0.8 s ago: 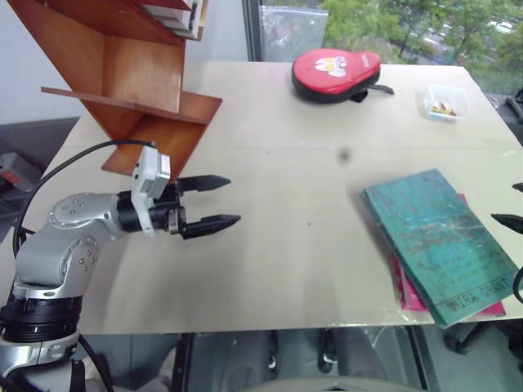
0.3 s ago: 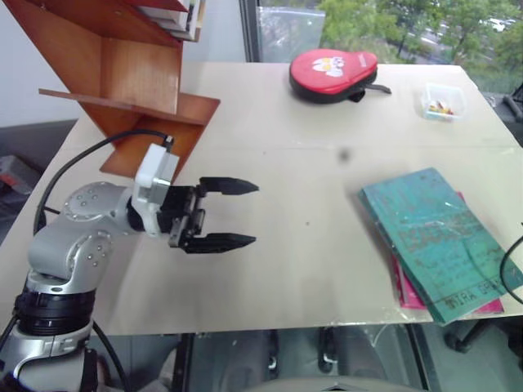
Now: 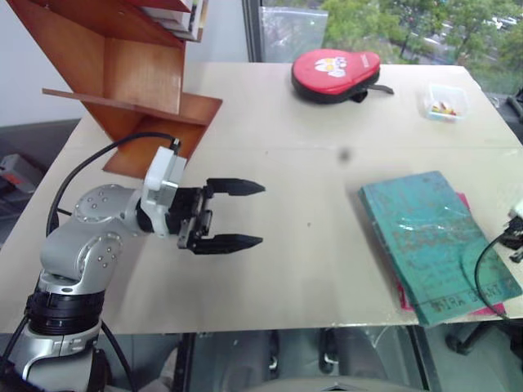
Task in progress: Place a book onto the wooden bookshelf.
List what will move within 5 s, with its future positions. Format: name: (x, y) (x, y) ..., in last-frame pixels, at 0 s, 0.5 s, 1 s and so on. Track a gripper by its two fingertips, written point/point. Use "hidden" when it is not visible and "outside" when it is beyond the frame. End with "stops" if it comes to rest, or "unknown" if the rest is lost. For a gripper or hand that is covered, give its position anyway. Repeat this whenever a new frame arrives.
teal book: (433, 240) (391, 238) (364, 239) (355, 240) (356, 239) (358, 238) (323, 130) (263, 52) (173, 55) (131, 79) (128, 90)
pink book: (439, 248) (398, 246) (376, 245) (369, 246) (370, 247) (370, 247) (370, 247) (367, 246) stops
left gripper: (266, 189)/(263, 240) (261, 201)/(258, 252) (257, 211)/(260, 250) (277, 222)/(276, 239) (315, 229)/(305, 235) (327, 236)/(322, 239) (295, 151)/(290, 155) (219, 69)/(215, 74) (136, 55)/(133, 61) (110, 67)/(109, 84) (111, 66)/(115, 99)
right gripper: (487, 238)/(485, 247) (448, 242)/(445, 251) (450, 228)/(438, 244) (424, 235)/(410, 271) (403, 246)/(390, 291) (403, 247)/(389, 292) (395, 216)/(377, 260) (387, 182)/(369, 222) (371, 145)/(353, 185) (361, 111)/(339, 155) (358, 80)/(333, 128)

